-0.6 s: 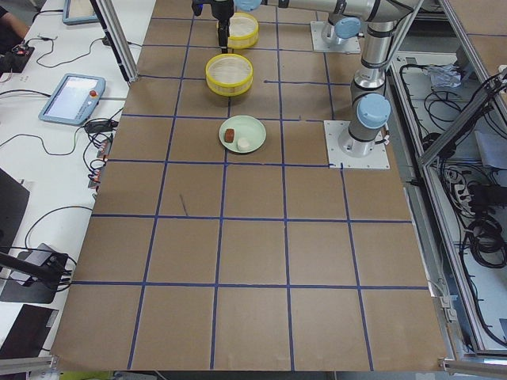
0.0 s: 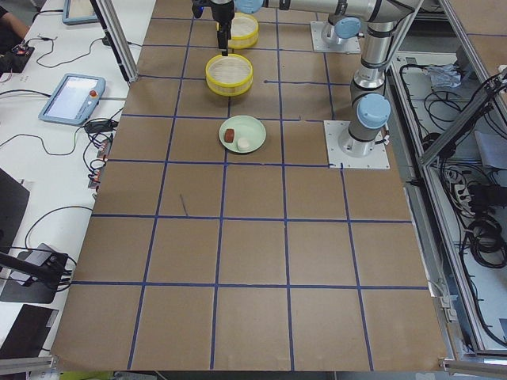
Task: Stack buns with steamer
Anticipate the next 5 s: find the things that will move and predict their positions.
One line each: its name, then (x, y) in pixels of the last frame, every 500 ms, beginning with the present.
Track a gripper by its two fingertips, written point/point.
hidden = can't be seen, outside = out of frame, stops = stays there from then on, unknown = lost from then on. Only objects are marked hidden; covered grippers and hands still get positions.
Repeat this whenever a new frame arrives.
yellow steamer tray: (238, 30) (238, 30) (238, 30) (238, 30) (238, 30) (238, 30) (238, 30) (238, 30) (233, 24) (229, 19) (225, 26)
left gripper: (224, 55)/(225, 51) (229, 86)/(231, 80) (233, 116)/(238, 109) (237, 146)/(244, 137) (239, 143)/(244, 137) (238, 124)/(241, 118) (234, 93)/(236, 87) (230, 63)/(232, 57) (227, 85)/(229, 78) (224, 106)/(227, 98) (223, 122)/(227, 113)

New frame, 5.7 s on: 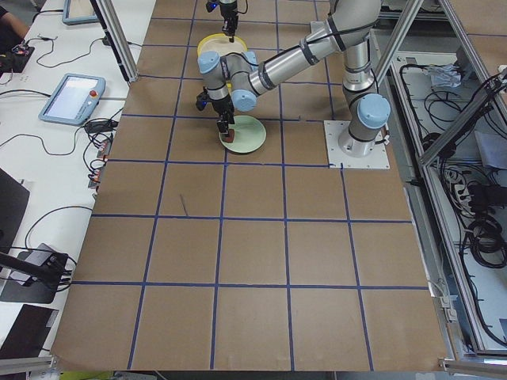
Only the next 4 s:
brown bun: (229, 135) (229, 133) (228, 130) (229, 115) (230, 86) (231, 57) (240, 66) (238, 68) (233, 68)
yellow steamer tray: (222, 52) (225, 56) (228, 60) stops
left gripper: (226, 137)/(229, 128) (227, 134)/(229, 126) (228, 132)/(229, 124) (229, 116)/(229, 109) (230, 88)/(229, 81) (231, 59)/(230, 53) (231, 53)/(230, 47) (233, 55)/(233, 50) (237, 59)/(237, 54)

